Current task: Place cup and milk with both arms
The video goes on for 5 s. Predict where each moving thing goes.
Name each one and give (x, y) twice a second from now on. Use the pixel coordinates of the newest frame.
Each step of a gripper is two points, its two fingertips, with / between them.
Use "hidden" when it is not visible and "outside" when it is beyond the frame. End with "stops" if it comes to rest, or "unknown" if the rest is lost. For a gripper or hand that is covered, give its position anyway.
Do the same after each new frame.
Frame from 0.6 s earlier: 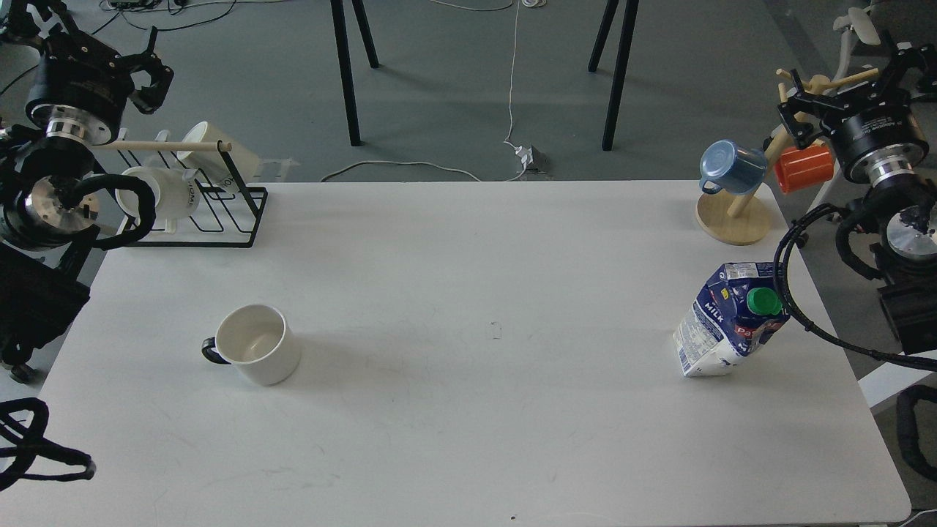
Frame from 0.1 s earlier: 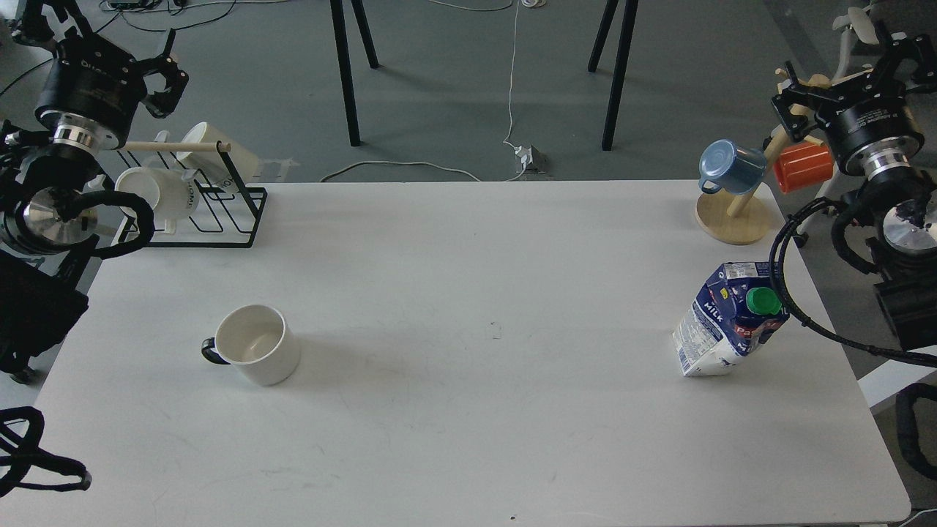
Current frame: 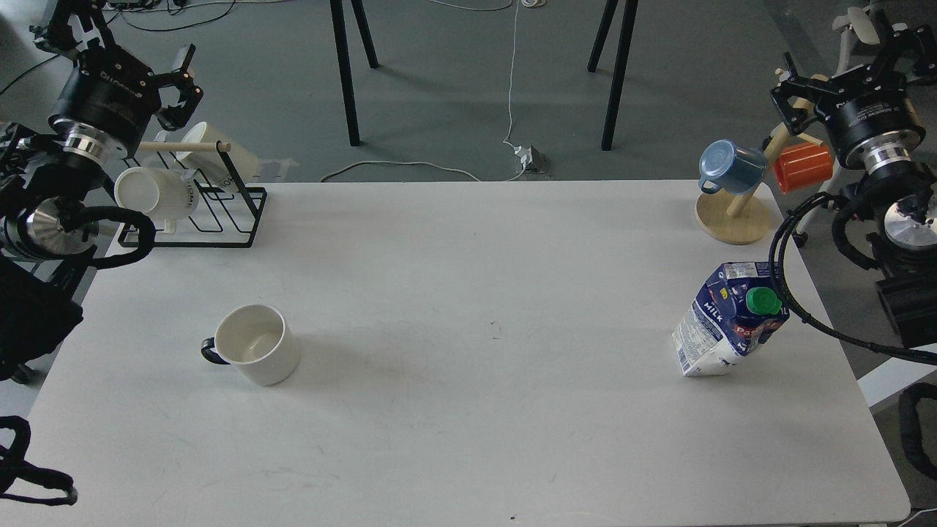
white mug with black handle: (256, 346) (256, 346) (256, 346) (258, 347) (269, 357) (404, 333) (504, 323) (499, 348) stops
robot's left gripper: outside/(198, 60) (268, 108)/(239, 129) (262, 257)/(226, 228) (247, 310)/(218, 287) (251, 324)/(249, 322) (346, 263)/(344, 261) (506, 308)/(503, 304) (492, 322)/(480, 309) (489, 205)/(450, 191) outside/(167, 36) outside/(110, 45)
robot's right gripper: (869, 14)/(785, 51) (867, 7)/(780, 46) (907, 36)/(816, 69) (906, 45)/(816, 78) (907, 47)/(818, 80) (910, 56)/(821, 88) outside/(847, 86) outside/(846, 89) outside/(903, 163) (930, 286)/(848, 300) (780, 395)/(716, 417)

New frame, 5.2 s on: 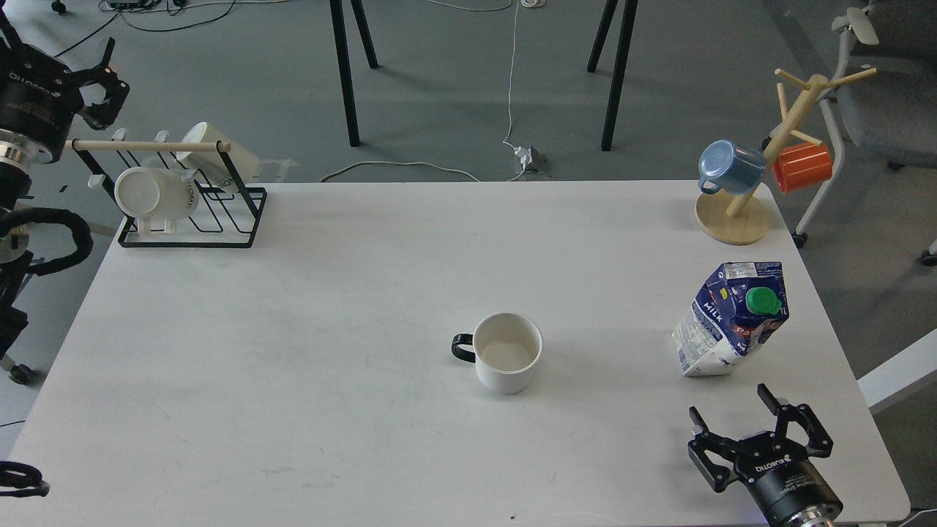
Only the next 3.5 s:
blue milk carton with green cap: (729, 318) (729, 318) (729, 318) (672, 312) (594, 321) (574, 320) stops
robot's left gripper: outside/(114, 49) outside/(109, 52) (17, 0)/(103, 56) (14, 15)/(98, 69) (21, 19)/(104, 72) (21, 22)/(103, 75) (22, 23)/(104, 76) (45, 25)/(126, 76)
robot's right gripper: (755, 390)/(692, 410) (780, 339)/(713, 356) (757, 301)/(723, 310) (722, 293)/(697, 301) (595, 304)/(571, 315) (613, 310)/(560, 333) (641, 342)/(583, 366) (862, 250)/(779, 270)

